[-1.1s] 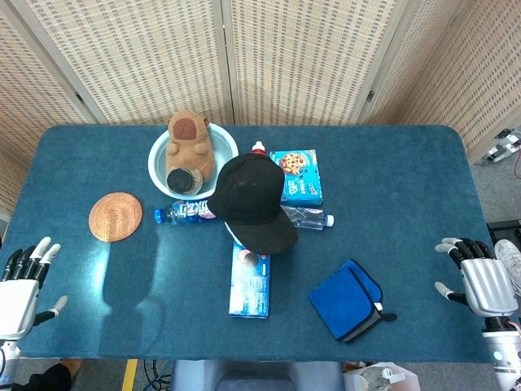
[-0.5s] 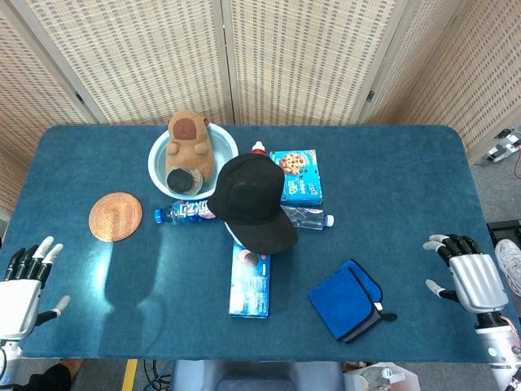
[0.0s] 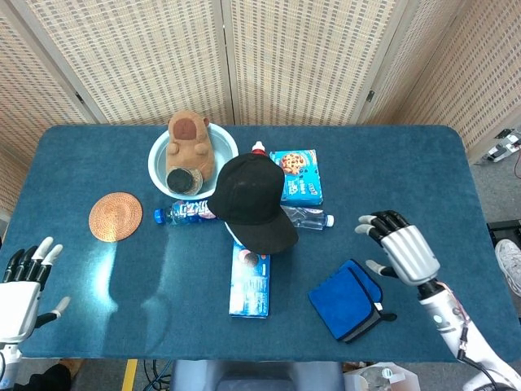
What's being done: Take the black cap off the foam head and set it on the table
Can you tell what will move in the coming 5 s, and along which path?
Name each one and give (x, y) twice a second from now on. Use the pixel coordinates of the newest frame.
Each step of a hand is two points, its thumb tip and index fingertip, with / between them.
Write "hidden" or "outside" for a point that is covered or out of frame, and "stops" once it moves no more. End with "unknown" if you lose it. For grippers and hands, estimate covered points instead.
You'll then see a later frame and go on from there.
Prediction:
black baseball cap: (252, 202) (252, 202) (252, 202) (252, 201) (251, 195) (253, 159) (287, 145) (333, 152) (364, 180) (360, 187) (349, 192)
left robot hand: (68, 298)/(61, 246) (66, 299)/(59, 247) (66, 298)/(59, 246) (65, 298)/(58, 245) (66, 297)/(59, 245) (66, 297)/(60, 245) (68, 297)/(63, 244) (73, 296)/(69, 244) stops
right robot hand: (366, 262)/(356, 230) (316, 253)/(305, 229) (294, 249)/(286, 231) (288, 243)/(281, 228) (288, 226)/(284, 212) (288, 194)/(284, 181) (319, 182)/(318, 169) (365, 192)/(365, 178) (389, 214)/(389, 201) (381, 224)/(380, 212) (367, 234)/(366, 221)

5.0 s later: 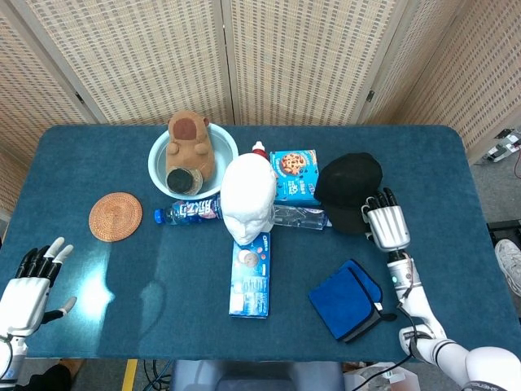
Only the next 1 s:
right robot hand: (367, 234)/(366, 221) (364, 240)/(355, 192) (397, 246)/(394, 209)

